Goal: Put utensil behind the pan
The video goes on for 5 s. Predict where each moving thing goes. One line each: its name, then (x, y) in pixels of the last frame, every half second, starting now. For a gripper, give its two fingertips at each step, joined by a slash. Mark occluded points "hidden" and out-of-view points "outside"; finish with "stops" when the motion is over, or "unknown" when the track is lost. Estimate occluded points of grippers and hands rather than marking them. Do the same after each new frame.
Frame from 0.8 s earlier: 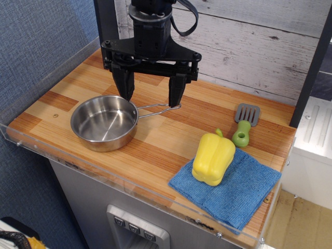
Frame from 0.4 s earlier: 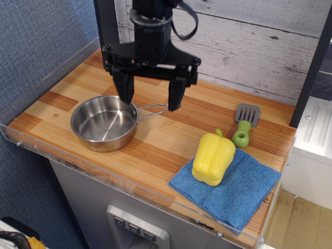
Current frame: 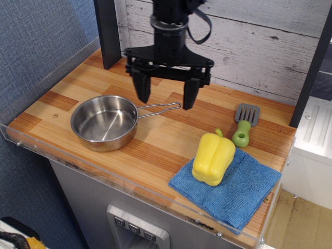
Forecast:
green-handled gray spatula: (245, 124) (245, 122) (244, 120) (244, 119) (244, 118) (244, 117) (249, 118) (237, 123) (211, 102) (175, 81) (138, 74)
yellow bell pepper: (214, 158) (214, 159) (213, 160) (213, 162) (213, 162) (213, 162) (213, 162) (211, 164) (207, 169) (205, 171) (205, 171)
blue cloth: (226, 186) (226, 186) (226, 186) (226, 186) (226, 186) (226, 186) (226, 186) (224, 188) (222, 190) stops
black robot gripper: (144, 103)/(187, 109) (164, 114)/(206, 122) (184, 126)/(226, 134) (204, 137)/(245, 146) (213, 138)/(253, 146) (219, 136)/(258, 142) (232, 131)/(260, 134) (224, 136)/(244, 141) (199, 113)/(219, 117) (165, 91)/(185, 94) (131, 85)/(149, 87)

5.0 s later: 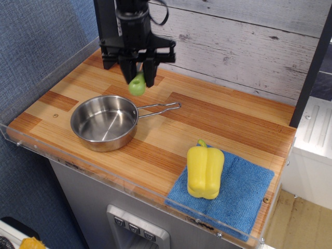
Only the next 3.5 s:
green-handled gray spatula: (138, 74) (137, 79) (137, 84) (136, 89) stops
steel pan: (109, 122) (111, 124) (113, 126) stops
black robot gripper: (131, 85)/(149, 87) (130, 90)/(148, 91) (129, 95)/(146, 95) (123, 99)/(144, 99) (114, 83)/(147, 81) (120, 65)/(157, 65) (156, 68)/(192, 75) (152, 74)/(192, 83)

